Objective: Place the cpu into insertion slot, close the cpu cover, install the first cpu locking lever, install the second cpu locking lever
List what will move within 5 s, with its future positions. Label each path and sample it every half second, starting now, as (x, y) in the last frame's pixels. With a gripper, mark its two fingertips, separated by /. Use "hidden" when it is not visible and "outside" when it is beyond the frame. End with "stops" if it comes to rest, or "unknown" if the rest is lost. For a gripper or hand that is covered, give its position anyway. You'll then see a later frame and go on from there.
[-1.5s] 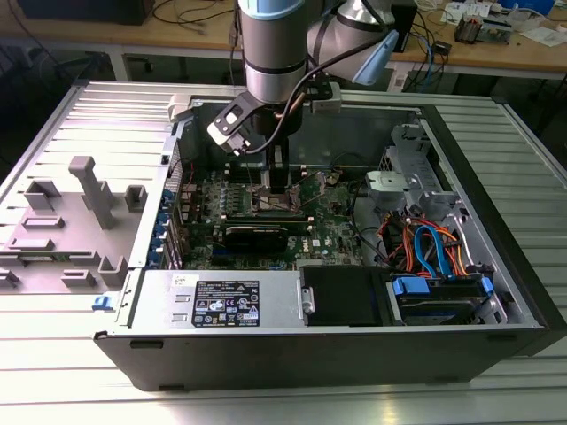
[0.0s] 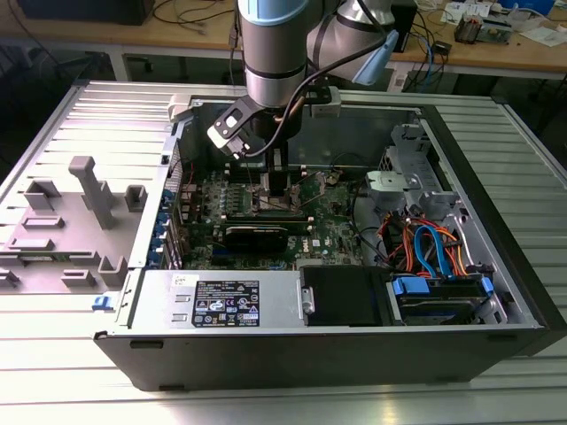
silver cpu chip: (276, 183) (275, 185) (275, 187) (274, 189) (274, 190) stops
gripper: (277, 194)/(276, 175) (277, 196)/(276, 177) (276, 199)/(275, 180) (276, 199)/(275, 181) (276, 201)/(275, 183) (276, 204)/(275, 186) stops

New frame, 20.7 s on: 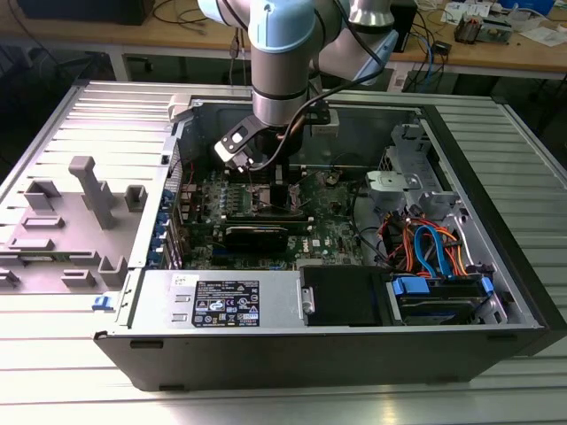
gripper: (277, 209)/(277, 188) (277, 208)/(277, 188) (277, 208)/(277, 188) (277, 209)/(277, 188) (277, 208)/(277, 188) (278, 205)/(277, 185) (278, 202)/(277, 182) (278, 196)/(278, 188) (278, 190)/(278, 190) stops

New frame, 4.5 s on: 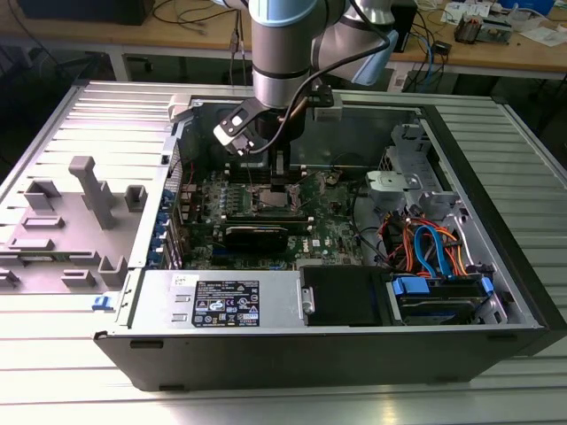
gripper: (278, 190)/(278, 190) (278, 190)/(278, 190) (278, 190)/(278, 190) (278, 188)/(278, 188) (278, 188)/(278, 187) (278, 187)/(278, 187) (278, 184)/(278, 184) (281, 182)/(281, 181) (285, 180)/(285, 180) (286, 174)/(286, 174) (299, 174)/(299, 174)

